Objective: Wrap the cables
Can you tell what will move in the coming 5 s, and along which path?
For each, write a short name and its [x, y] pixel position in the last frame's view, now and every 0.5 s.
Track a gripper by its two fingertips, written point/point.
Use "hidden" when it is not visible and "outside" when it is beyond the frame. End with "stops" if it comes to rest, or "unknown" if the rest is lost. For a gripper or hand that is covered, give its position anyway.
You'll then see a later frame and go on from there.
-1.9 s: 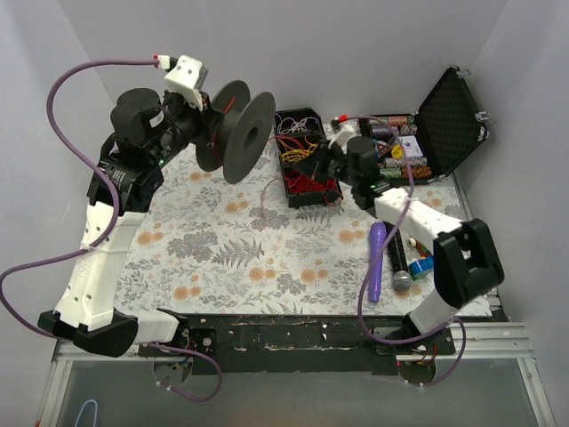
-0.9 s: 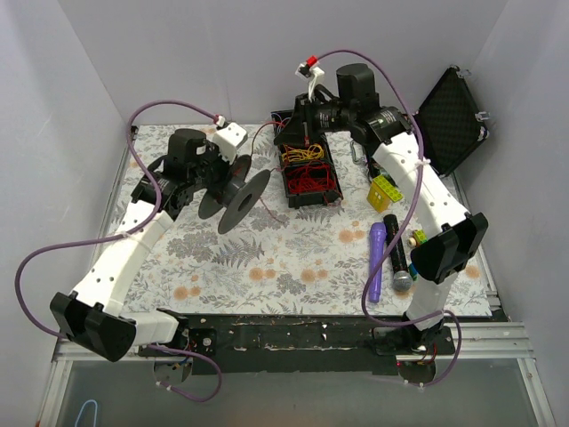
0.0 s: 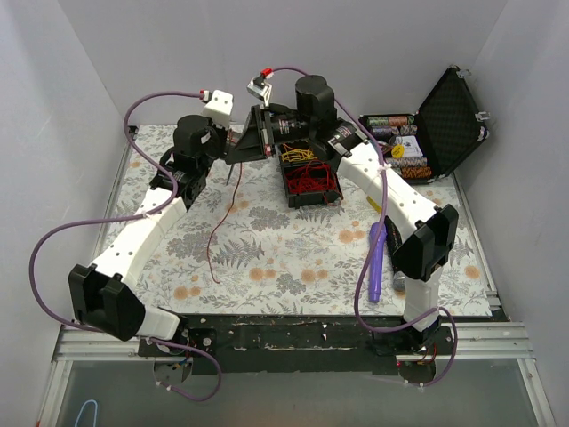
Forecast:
dark grey spool: [227, 149] [232, 115] [241, 96] [251, 92] [250, 78] [252, 79] [252, 90] [252, 148] [242, 200] [238, 194] [240, 179]
thin red cable: [232, 200] [232, 157] [240, 149] [230, 142] [230, 137] [232, 136] [242, 144] [265, 156] [276, 174] [269, 171] [246, 184]
robot's left gripper: [216, 129]/[218, 130] [216, 100]/[219, 100] [220, 78]/[223, 78] [228, 71]/[231, 72] [226, 57]/[228, 58] [227, 58]/[230, 59] [229, 61]/[232, 62] [243, 117]/[245, 119] [241, 179]/[242, 181] [237, 182]/[238, 184] [235, 164]/[237, 165]
robot's right gripper: [225, 160]/[225, 160] [221, 177]/[222, 177] [243, 204]/[252, 195] [264, 210]/[277, 193] [264, 208]/[275, 189] [263, 208]/[272, 192] [269, 198]/[269, 198] [317, 178]/[317, 178] [323, 161]/[323, 161] [299, 157]/[299, 157] [245, 167]/[245, 167]

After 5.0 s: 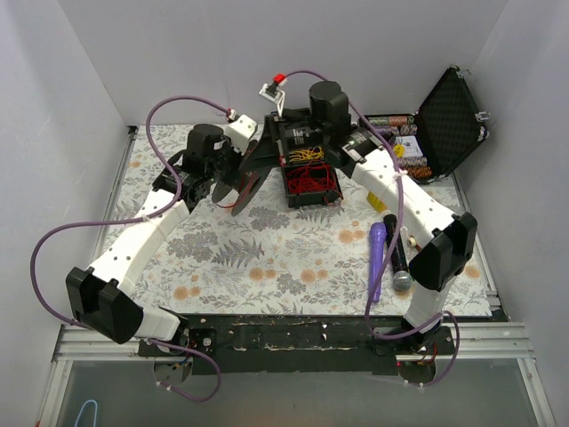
dark grey spool: [241, 178] [244, 138] [253, 119] [257, 109] [259, 102] [263, 105] [269, 109] [270, 109] [272, 111] [272, 113] [270, 161]
thin red cable: [244, 186] [228, 167] [241, 150] [245, 139] [245, 142] [250, 143] [253, 148] [253, 149] [252, 151] [254, 148] [270, 155]
robot's left gripper: [235, 162]/[237, 163] [231, 125]/[234, 126] [236, 108]/[239, 108] [237, 90]/[239, 91] [239, 89]/[241, 89] [245, 91]/[247, 91] [250, 93]/[252, 94] [249, 93]/[252, 94] [252, 95]/[254, 96] [252, 95]/[254, 96] [257, 141]/[258, 143]
robot's right gripper: [239, 169]/[239, 169] [216, 187]/[216, 187] [232, 194]/[233, 193] [249, 204]/[258, 198] [269, 201]/[274, 194] [273, 204]/[278, 191] [275, 213]/[278, 201] [277, 212]/[279, 200] [274, 210]/[276, 198] [276, 207]/[276, 207] [328, 172]/[328, 172]

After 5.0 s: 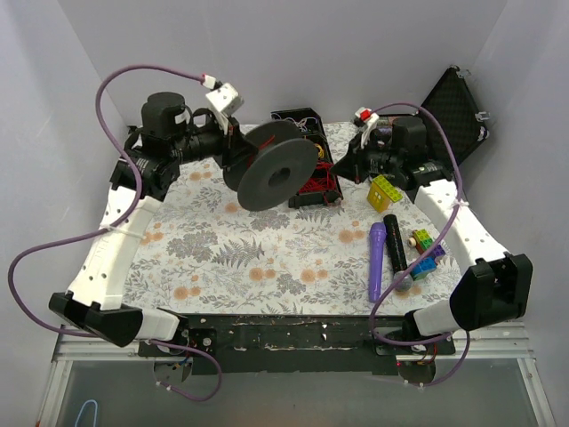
dark grey spool: [270, 165] [272, 187] [267, 181] [262, 165] [264, 151] [263, 141] [263, 141] [267, 133] [268, 126] [269, 125] [271, 131]
thin red cable: [271, 156] [269, 173] [260, 175] [256, 163] [253, 152] [254, 156] [261, 168] [261, 163] [261, 158] [262, 154] [266, 147]
robot's left gripper: [257, 145]/[258, 147] [264, 176]/[266, 178] [256, 165]/[258, 166] [247, 155]/[249, 155] [246, 155]/[248, 154] [244, 140]/[245, 140] [243, 140]/[245, 140] [245, 133]/[247, 133] [245, 126]/[247, 125] stops
robot's right gripper: [329, 170]/[329, 170] [293, 155]/[293, 155] [259, 164]/[259, 164] [241, 168]/[241, 168] [248, 190]/[249, 190] [261, 221]/[266, 216] [281, 231]/[290, 221] [275, 226]/[286, 217] [267, 218]/[277, 211] [262, 214]/[269, 209] [274, 209]/[274, 209]

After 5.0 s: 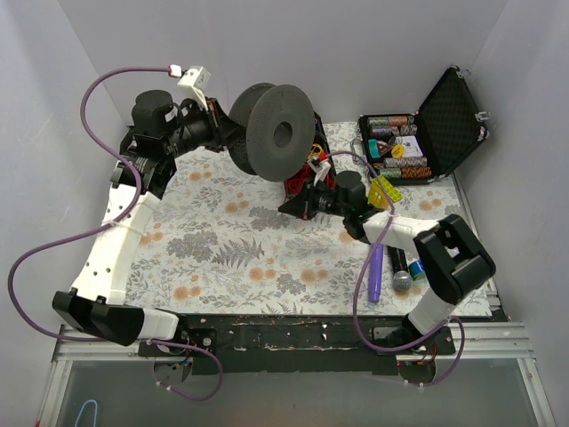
dark grey spool: [271, 132] [271, 191] [274, 227] [273, 247] [276, 256] [271, 254] [264, 254] [261, 258] stops
thin red cable: [266, 147] [274, 187] [276, 221] [275, 240] [276, 248] [272, 248] [266, 248] stops
robot's left gripper: [248, 129]/[250, 129] [253, 178]/[254, 179] [258, 215]/[258, 216] [260, 235]/[261, 235] [263, 244]/[264, 244] [258, 242]/[260, 242] [255, 222]/[263, 223] [256, 210]/[264, 211] [251, 215]/[259, 217] [247, 216]/[255, 218] [245, 216]/[254, 219]
robot's right gripper: [279, 207]/[279, 207] [309, 201]/[309, 201] [322, 213]/[322, 213] [297, 219]/[297, 219] [287, 225]/[287, 225] [280, 226]/[280, 226] [282, 228]/[282, 228] [279, 226]/[279, 226] [271, 222]/[271, 222] [282, 229]/[287, 226] [289, 216]/[298, 211]

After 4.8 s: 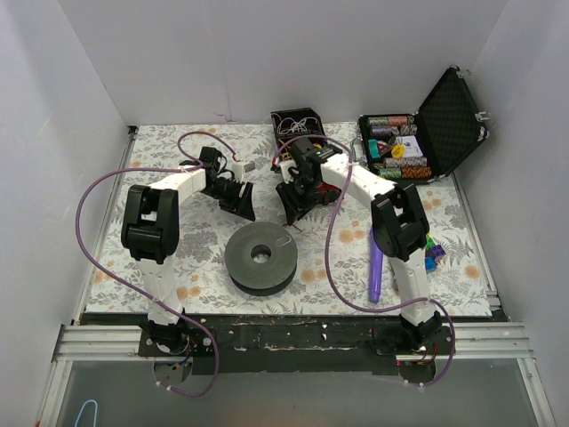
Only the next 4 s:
dark grey spool: [260, 258] [260, 258] [260, 258] [260, 258] [260, 252] [260, 246] stops
thin red cable: [266, 252] [266, 252] [266, 252] [266, 252] [266, 246] [267, 240] stops
robot's left gripper: [246, 216]/[255, 219] [244, 211]/[254, 214] [227, 201]/[238, 206] [224, 244]/[233, 248] [227, 249]/[235, 252] [227, 241]/[237, 245] [216, 210]/[239, 219] [194, 195]/[224, 199] [160, 223]/[190, 209]
robot's right gripper: [289, 224]/[296, 220] [289, 215]/[298, 211] [295, 242]/[307, 236] [289, 249]/[301, 245] [287, 240]/[293, 238] [287, 226]/[296, 223] [297, 204]/[315, 196] [339, 210]/[360, 206] [376, 215]/[403, 216]

